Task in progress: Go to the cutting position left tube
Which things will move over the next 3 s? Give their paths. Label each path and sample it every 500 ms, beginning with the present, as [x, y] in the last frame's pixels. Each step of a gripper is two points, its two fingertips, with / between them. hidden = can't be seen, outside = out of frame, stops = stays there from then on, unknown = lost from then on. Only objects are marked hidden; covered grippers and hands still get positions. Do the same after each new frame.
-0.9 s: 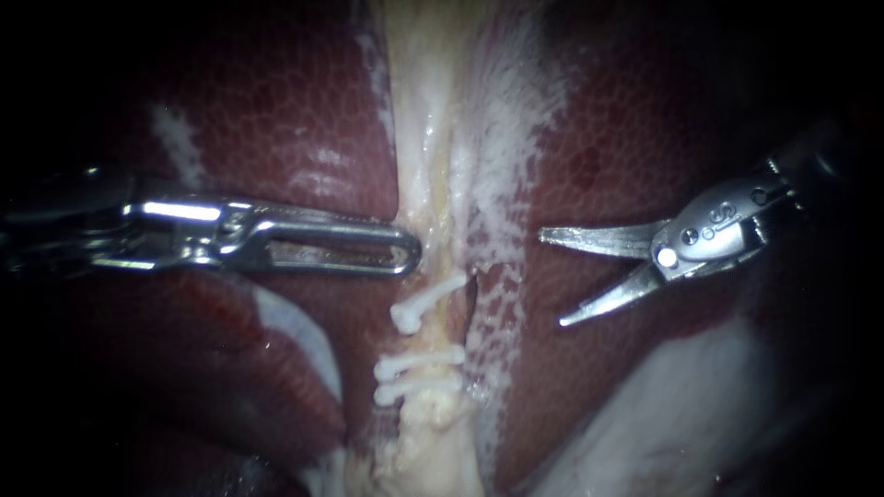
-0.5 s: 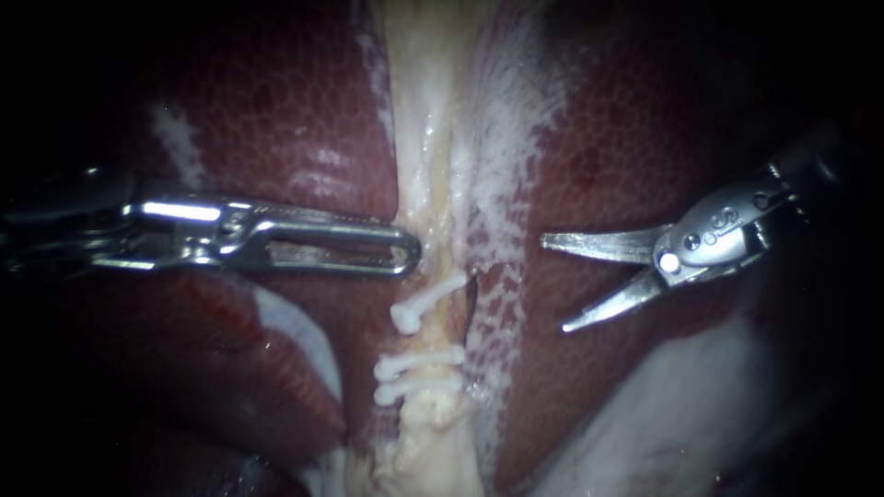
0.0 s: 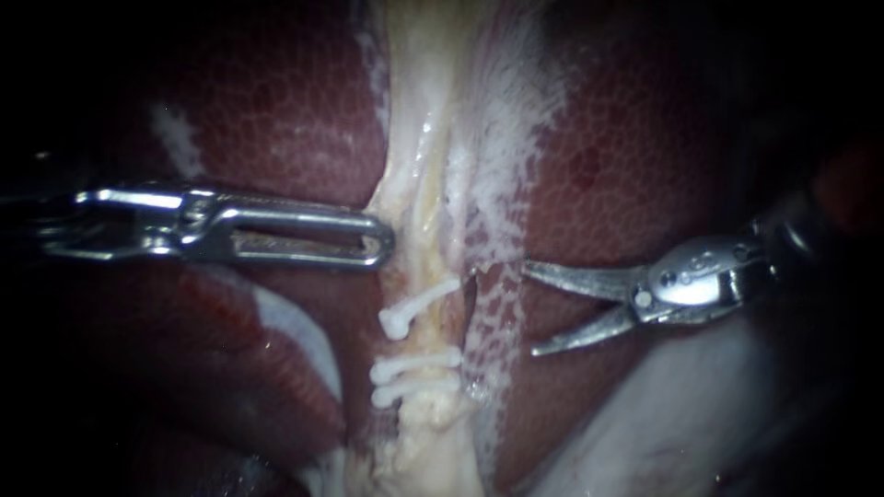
pale duct with white clips: [421, 279] [399, 284] [393, 286] stops
left gripper: [392, 237]/[389, 248] [362, 231]/[359, 242] [353, 235]/[350, 246] [344, 240]/[341, 251] [344, 237]/[341, 248] [348, 243]/[345, 254] [352, 242]/[349, 253]
right gripper: [524, 268]/[532, 351] [463, 326]/[475, 403] [439, 324]/[441, 400] [414, 322]/[407, 396] [395, 345]/[396, 417] [374, 341]/[369, 416] [364, 336]/[354, 402]

